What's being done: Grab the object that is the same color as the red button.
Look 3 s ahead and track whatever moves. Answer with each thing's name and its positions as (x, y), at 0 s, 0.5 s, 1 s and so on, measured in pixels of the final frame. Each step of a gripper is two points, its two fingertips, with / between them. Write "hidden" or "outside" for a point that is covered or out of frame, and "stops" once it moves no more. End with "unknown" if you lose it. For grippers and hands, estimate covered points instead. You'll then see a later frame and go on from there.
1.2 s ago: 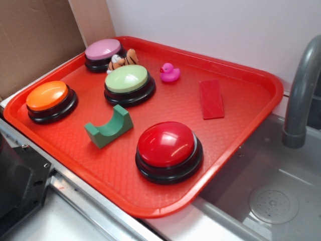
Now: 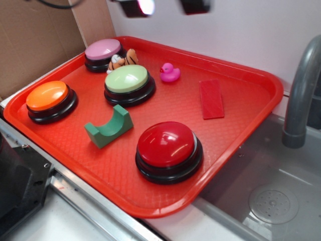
red rectangular block: (211, 99) (211, 99) (211, 99) (214, 96) (216, 91) (217, 88) (195, 66)
robot's right gripper: (155, 19)/(200, 13) (211, 60)/(257, 57) (198, 86)/(241, 83) (208, 102)/(249, 99) (200, 102)/(236, 101) (212, 94)/(238, 98) (192, 77)/(217, 80)

